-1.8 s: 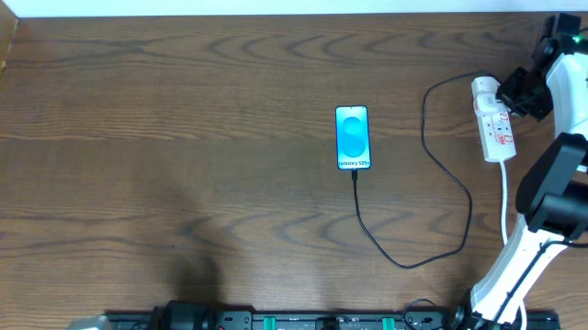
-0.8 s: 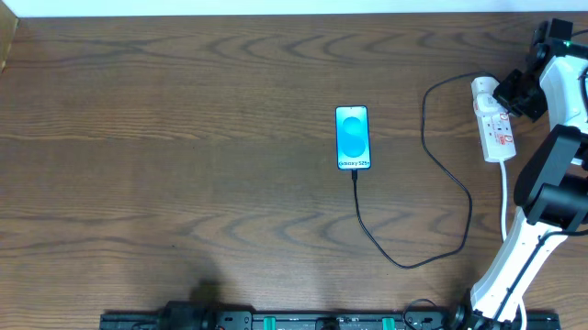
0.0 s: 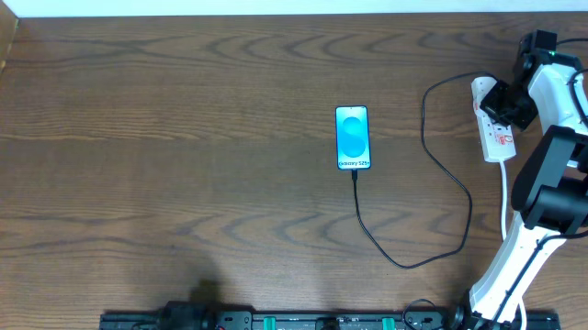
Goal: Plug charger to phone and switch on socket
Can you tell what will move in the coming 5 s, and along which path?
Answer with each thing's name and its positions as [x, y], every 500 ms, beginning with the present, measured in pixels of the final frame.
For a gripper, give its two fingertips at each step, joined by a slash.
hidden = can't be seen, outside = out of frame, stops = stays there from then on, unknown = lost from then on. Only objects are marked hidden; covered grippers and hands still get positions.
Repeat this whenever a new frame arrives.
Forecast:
robot's left gripper: outside outside outside outside [99, 270]/[163, 251] [137, 216]/[182, 197] [148, 203]/[188, 186] [148, 197]/[189, 182] stops
robot's right gripper: [492, 123]/[492, 123] [558, 87]/[558, 87] outside outside outside outside outside outside outside outside outside

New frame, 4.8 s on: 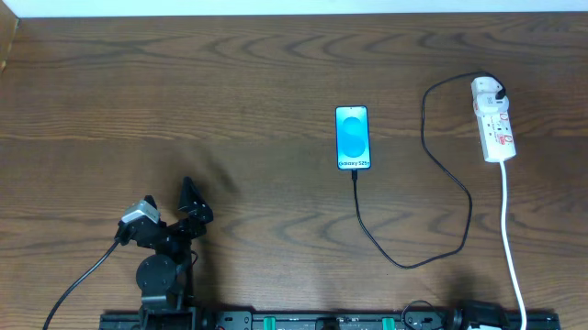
robot's left gripper: [149, 197]/[190, 182] [149, 197]/[190, 182] [152, 193]/[199, 184] stops
robot's right gripper: outside outside outside outside outside [586, 188]/outside [530, 169]/[586, 201] [500, 161]/[547, 179] [473, 170]/[516, 178] [454, 181]/[503, 184] [452, 182]/[503, 182]

